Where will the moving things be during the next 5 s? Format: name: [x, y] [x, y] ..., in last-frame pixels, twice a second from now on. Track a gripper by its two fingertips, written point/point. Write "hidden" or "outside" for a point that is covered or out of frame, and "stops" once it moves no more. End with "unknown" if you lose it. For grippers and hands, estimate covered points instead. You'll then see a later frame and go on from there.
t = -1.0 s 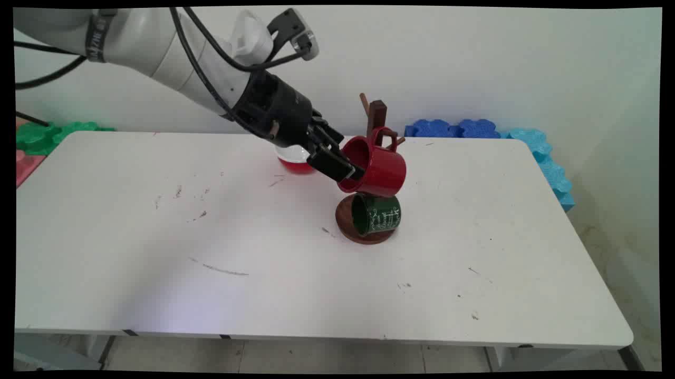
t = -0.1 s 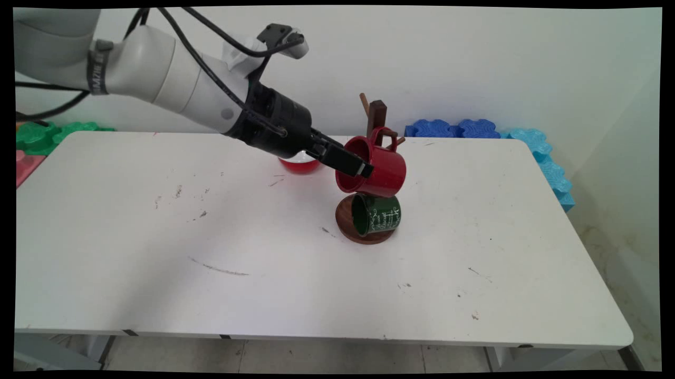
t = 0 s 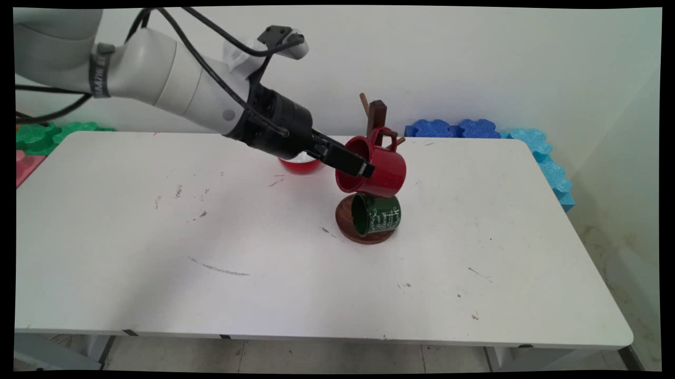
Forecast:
red mug: [372, 164] [372, 164] [372, 164] [373, 164] [377, 165] [377, 163] [377, 161] [376, 160] [377, 161] [381, 163] [386, 165]
robot gripper: [372, 172]/[364, 168] [384, 173]/[371, 167] [396, 176]/[378, 168] [402, 179]/[384, 169] [393, 177]/[389, 172] [394, 175]/[390, 171] [394, 173]/[390, 169] [392, 173]/[388, 169] [393, 175]/[389, 171] [398, 177]/[394, 173] [403, 180]/[399, 175]

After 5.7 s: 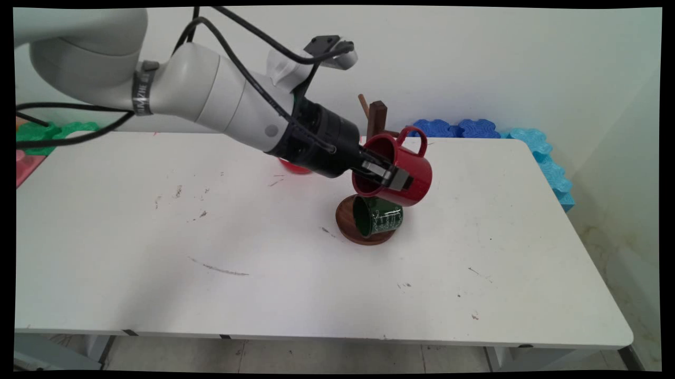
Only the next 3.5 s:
red mug: [393, 167] [377, 167] [350, 170] [316, 179] [285, 183] [266, 182] [262, 183] [263, 188]
robot gripper: [410, 183]/[406, 179] [390, 187]/[387, 181] [357, 190]/[356, 184] [312, 198]/[315, 193] [278, 202]/[280, 197] [259, 200]/[261, 195] [255, 202]/[258, 196] [258, 207]/[259, 201]

